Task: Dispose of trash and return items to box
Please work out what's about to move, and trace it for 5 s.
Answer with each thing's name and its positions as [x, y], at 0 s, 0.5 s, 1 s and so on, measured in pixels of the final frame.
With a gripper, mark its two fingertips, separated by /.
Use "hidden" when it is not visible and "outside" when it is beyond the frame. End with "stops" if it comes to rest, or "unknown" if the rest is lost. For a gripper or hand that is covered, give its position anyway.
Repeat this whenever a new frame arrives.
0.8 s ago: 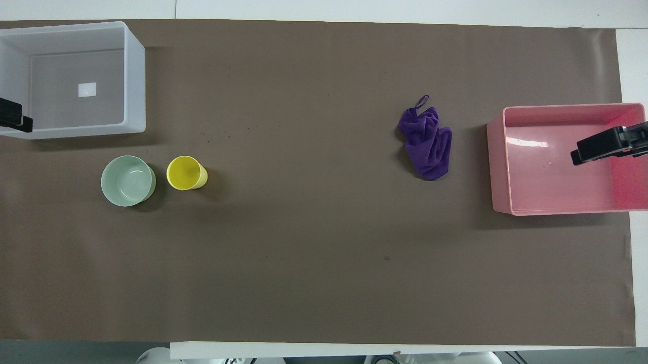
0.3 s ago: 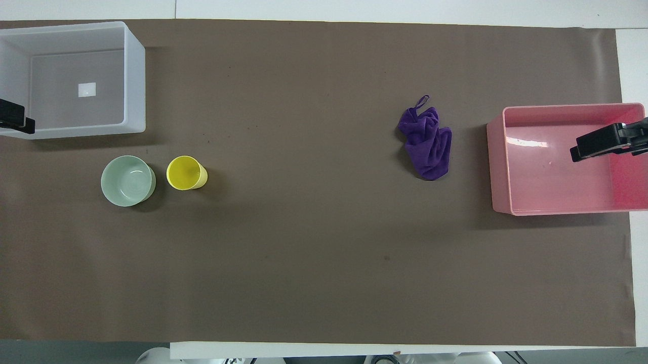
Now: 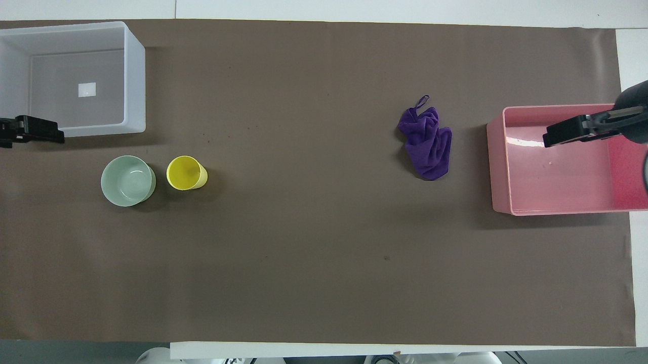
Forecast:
pale green bowl: [128, 181] [128, 181] [125, 177] [97, 155] [62, 99] [67, 61] [88, 68] [97, 77] stops
purple cloth: [426, 141] [426, 141] [426, 141] [430, 139] [451, 135] [521, 136] [573, 152] [555, 168] [539, 171] stops
robot's left gripper: [54, 133]/[3, 137] [111, 175]/[75, 181] [112, 178]/[102, 180] [87, 172]/[86, 172] [34, 102]/[32, 102] [53, 65]/[51, 65] [66, 72]/[65, 72] [82, 85]/[77, 86] [75, 71]/[36, 79] [183, 152]/[146, 160] [177, 172]/[171, 174]
robot's right gripper: [606, 134]/[553, 141] [493, 119]/[452, 129] [452, 121]/[417, 130] [443, 132]/[423, 137] [453, 120]/[449, 121] [538, 117]/[533, 117] [603, 141]/[598, 141] [568, 159]/[564, 159] [587, 153]/[553, 153] [598, 130]/[549, 136] [626, 149]/[571, 158]

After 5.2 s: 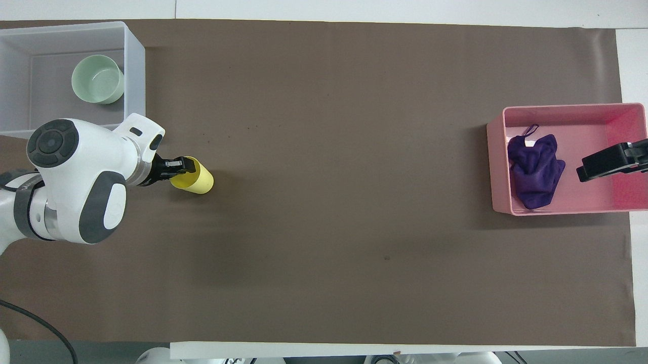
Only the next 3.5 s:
yellow cup: [191, 176] [189, 174] [182, 162] [97, 90] [71, 67] [88, 73] [93, 76] [93, 76]
robot's left gripper: [174, 174]/[173, 174] [173, 171]/[173, 171] [165, 160]/[165, 160] [76, 92]/[75, 92] [36, 66]/[36, 66] [68, 75]/[67, 76] [66, 59]/[38, 76] [61, 118]/[11, 132]
robot's right gripper: [640, 167]/[583, 175] [632, 175]/[576, 184] [631, 175]/[576, 184] [631, 175]/[576, 184] [630, 175]/[574, 184] [627, 175]/[572, 184] [627, 175]/[572, 184] [626, 168]/[570, 178]

